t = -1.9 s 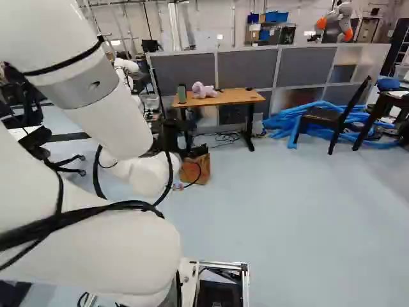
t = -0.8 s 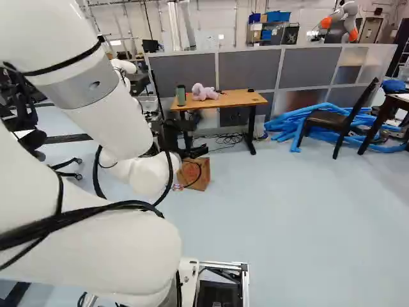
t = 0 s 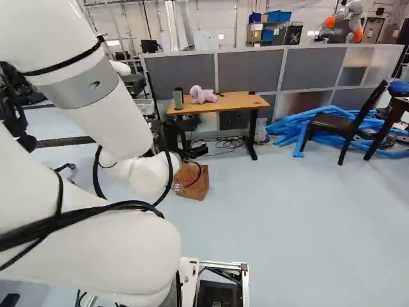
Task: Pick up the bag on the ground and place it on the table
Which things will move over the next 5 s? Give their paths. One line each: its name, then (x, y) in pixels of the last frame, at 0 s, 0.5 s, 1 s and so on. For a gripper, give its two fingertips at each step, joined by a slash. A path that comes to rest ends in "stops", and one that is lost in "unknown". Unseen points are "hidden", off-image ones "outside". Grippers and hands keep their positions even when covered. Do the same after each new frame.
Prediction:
brown paper bag: (191, 181) (197, 187) (208, 194) (214, 202) (217, 210) (217, 216) (217, 220) stops

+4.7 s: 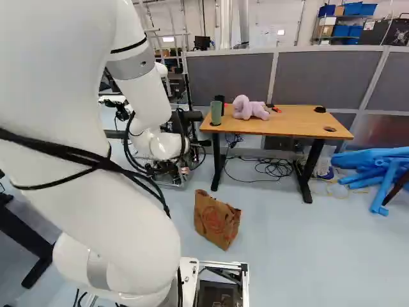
black two-finger gripper: (178, 142)/(210, 143) (179, 146)/(210, 147) (181, 150)/(211, 151) (183, 154)/(212, 155) (185, 161)/(212, 161) (186, 168)/(212, 167) (188, 175)/(213, 173) (192, 183)/(216, 179) (197, 192)/(220, 185) (200, 198)/(221, 189) (202, 203)/(221, 192)

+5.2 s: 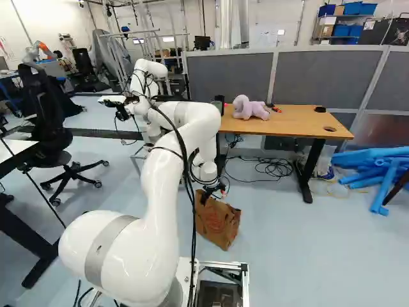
brown paper bag: (217, 220) (217, 220) (217, 220) (217, 220) (218, 220) (219, 218) (218, 215) (218, 213) (218, 211) stops
black two-finger gripper: (203, 205)/(221, 194) (206, 209)/(221, 198) (209, 214)/(220, 202) (211, 215)/(219, 205) (214, 212)/(218, 207) (215, 209)/(217, 207) (215, 207)/(217, 204) (215, 205)/(217, 202) (215, 202)/(217, 200) (214, 200)/(216, 198) (214, 199)/(216, 196)

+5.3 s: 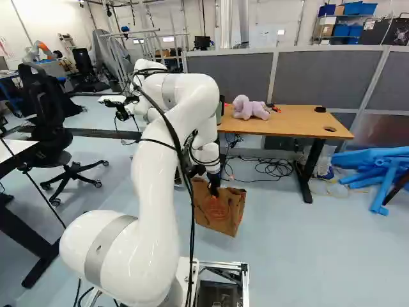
brown paper bag: (218, 207) (217, 203) (216, 201) (214, 200) (214, 199) (215, 196) (216, 192) (218, 187) (221, 181) (226, 173) (229, 167)
black two-finger gripper: (213, 197)/(215, 194) (213, 194)/(215, 191) (212, 191)/(214, 189) (210, 190)/(213, 187) (209, 187)/(212, 185) (210, 184)/(212, 182) (211, 180)/(213, 178) (212, 175)/(214, 172) (214, 168)/(217, 166) (218, 160)/(221, 158) (222, 153)/(224, 151)

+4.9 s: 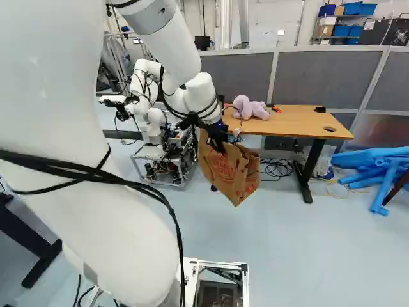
brown paper bag: (229, 168) (231, 164) (234, 160) (240, 155) (247, 150) (254, 146) (258, 139) (254, 131) (252, 124) stops
black two-finger gripper: (221, 154)/(224, 152) (224, 146)/(227, 145) (227, 142)/(230, 140) (232, 136)/(235, 134) (239, 129)/(242, 127) (245, 122)/(248, 120) (250, 114)/(252, 112) (247, 106)/(250, 104) (246, 97)/(248, 96) stops

